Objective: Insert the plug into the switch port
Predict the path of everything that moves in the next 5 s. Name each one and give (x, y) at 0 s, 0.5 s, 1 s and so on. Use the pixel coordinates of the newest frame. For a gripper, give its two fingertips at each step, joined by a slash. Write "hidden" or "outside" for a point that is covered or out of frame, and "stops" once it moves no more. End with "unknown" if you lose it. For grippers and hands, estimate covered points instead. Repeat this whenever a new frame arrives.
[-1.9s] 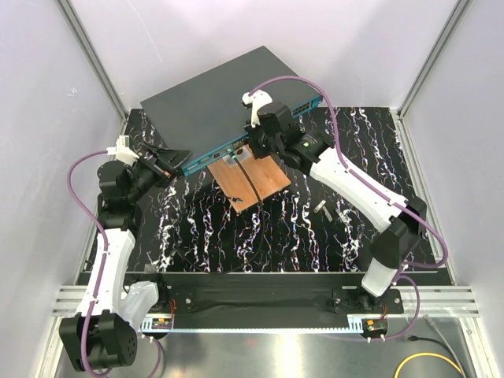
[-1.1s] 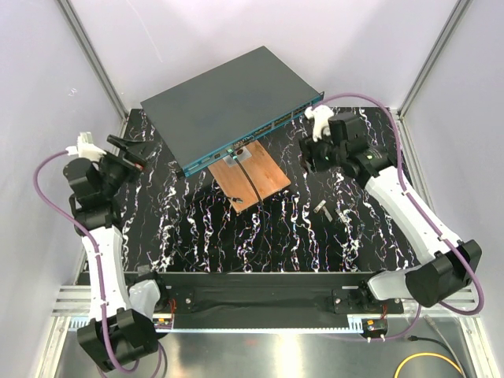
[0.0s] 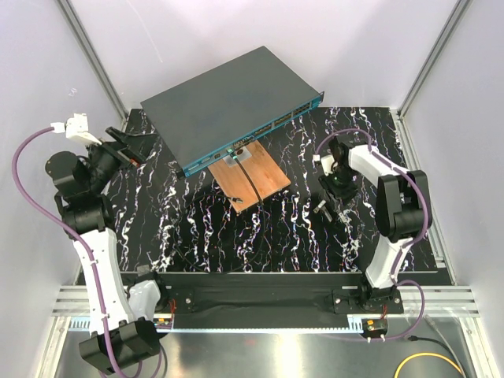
small silver transceiver plug: (339, 213) (342, 212) (344, 190) (338, 158) (329, 156) (325, 159) (322, 160) (317, 171) (310, 196) (314, 207) (316, 209)
robot's left gripper: (138, 139)/(155, 133) (141, 132)/(161, 133) (168, 113)/(194, 133) (261, 135)/(274, 168) (303, 158)/(318, 179) (318, 161)/(331, 175) (323, 166)/(323, 166) (309, 178)/(309, 178) (305, 208)/(305, 208) (310, 217)/(310, 217) (312, 219)/(312, 219)
robot's right gripper: (335, 209)/(344, 205) (338, 214)/(343, 212) (352, 184)/(352, 184) (335, 153)/(335, 153) (334, 150)/(334, 150) (329, 157)/(329, 157) (327, 157)/(329, 158) (327, 162)/(338, 156) (330, 202)/(332, 181) (324, 202)/(321, 186) (319, 210)/(315, 198)

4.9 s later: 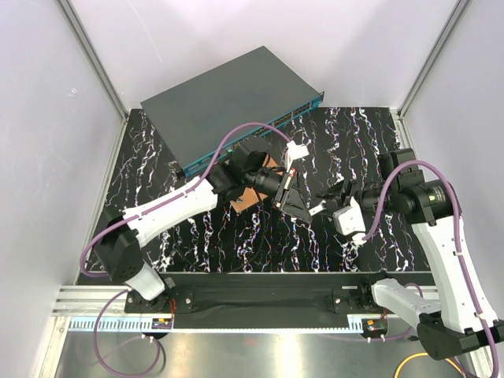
small silver transceiver plug: (316, 209) (316, 209) (313, 211) (300, 182) (282, 155) (269, 147) (262, 143) (259, 139) (257, 137) stops
robot's left gripper: (312, 219)/(312, 219) (313, 218)/(313, 218) (302, 191)/(308, 194) (204, 111)/(211, 111) (152, 144)/(162, 133) (154, 160)/(163, 144) (167, 163)/(175, 147) (171, 163)/(180, 147) stops
robot's right gripper: (320, 210)/(315, 197) (319, 207)/(318, 204) (320, 211)/(319, 209) (308, 182)/(309, 180) (283, 160)/(285, 159) (272, 152)/(274, 151) (267, 151)/(269, 150) (267, 147)/(268, 146) stops

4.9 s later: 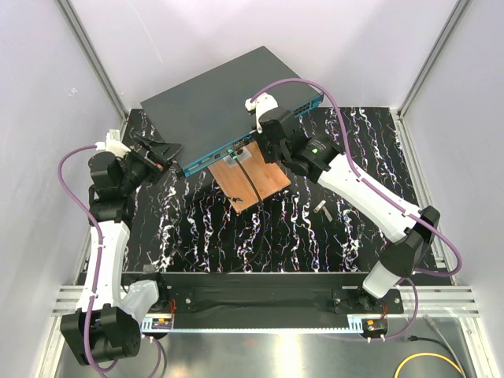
robot's right gripper: (264, 147)/(266, 146) (264, 143)/(265, 142) (262, 141)/(264, 140) (260, 140)/(262, 138) (255, 137)/(262, 132) (257, 152)/(274, 139) (271, 141)/(271, 141) (262, 140)/(263, 139) stops

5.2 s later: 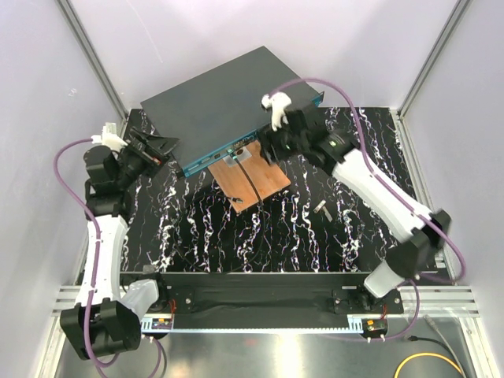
small silver transceiver plug: (327, 213) (327, 213) (327, 213) (327, 213) (330, 206) (329, 169) (310, 138) (295, 139) (291, 146) (285, 175) (283, 199)
robot's left gripper: (168, 155)/(177, 139) (158, 138)/(170, 126) (145, 125)/(166, 124) (145, 126)/(167, 126) (148, 126)/(170, 127) (185, 121)/(205, 131) (253, 140)/(264, 148) (289, 150)/(291, 153) (293, 152)/(293, 153) (286, 178)/(286, 178) (278, 217)/(278, 217)
robot's right gripper: (263, 153)/(278, 143) (312, 189)/(330, 177) (323, 213)/(333, 207) (324, 215)/(331, 211) (326, 208)/(326, 208) (334, 155)/(334, 155) (316, 117)/(316, 117) (299, 127)/(299, 127) (293, 135)/(293, 135) (294, 162)/(300, 149) (303, 206)/(301, 183)

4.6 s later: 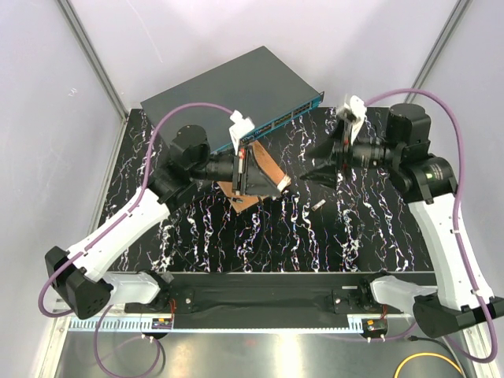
small silver transceiver plug: (282, 185) (283, 205) (284, 220) (284, 225) (284, 226) (285, 225) (286, 225) (286, 196) (286, 157) (278, 144) (271, 135)
robot's left gripper: (281, 192)/(281, 192) (279, 219)/(279, 219) (281, 227)/(281, 227) (281, 231)/(281, 231) (281, 234)/(281, 234) (282, 232)/(282, 232) (284, 230)/(284, 230) (275, 204)/(277, 205) (180, 134)/(186, 134) (153, 155)/(164, 141) (161, 167)/(171, 151)
robot's right gripper: (300, 175)/(306, 155) (300, 219)/(295, 196) (298, 230)/(289, 212) (296, 230)/(289, 216) (300, 231)/(293, 217) (292, 228)/(286, 214) (287, 225)/(286, 222) (286, 215)/(285, 213) (287, 169)/(288, 168) (284, 145)/(286, 144) (273, 144)/(275, 144)

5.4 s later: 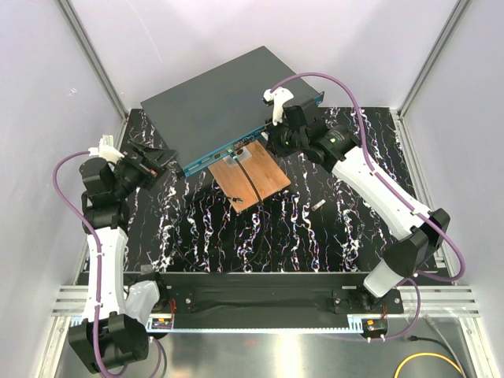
robot's right gripper: (270, 146)/(271, 145) (270, 145)/(272, 144) (270, 143)/(272, 142) (269, 142)/(271, 141) (268, 143)/(270, 142) (268, 142)/(270, 141) (268, 142)/(270, 141) (268, 143)/(270, 141) (267, 143)/(269, 142) (264, 139)/(266, 137) (262, 137)/(264, 136)

